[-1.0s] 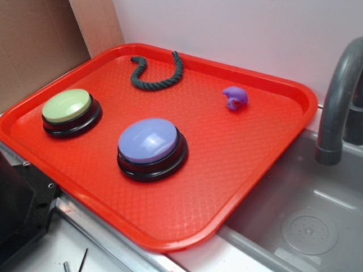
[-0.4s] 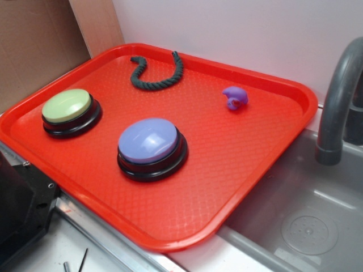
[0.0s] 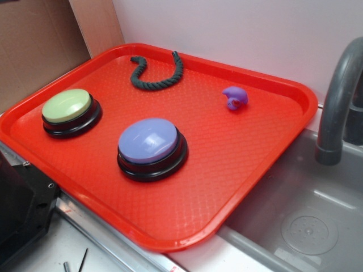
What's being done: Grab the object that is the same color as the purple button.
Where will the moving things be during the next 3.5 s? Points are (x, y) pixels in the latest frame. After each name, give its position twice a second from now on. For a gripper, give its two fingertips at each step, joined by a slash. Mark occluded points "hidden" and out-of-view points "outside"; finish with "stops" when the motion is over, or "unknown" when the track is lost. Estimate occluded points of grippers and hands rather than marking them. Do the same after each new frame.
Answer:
small purple rubber duck: (235, 98) (235, 98) (235, 98) (235, 98) (233, 98) (227, 93) (206, 69) (168, 26)
robot's right gripper: (29, 4)/outside (127, 34)/(178, 9) (178, 73)/(222, 52) (201, 98)/(242, 81) (210, 110)/(250, 95) (219, 108)/(245, 97) (194, 80)/(224, 74) (147, 18)/(178, 16)

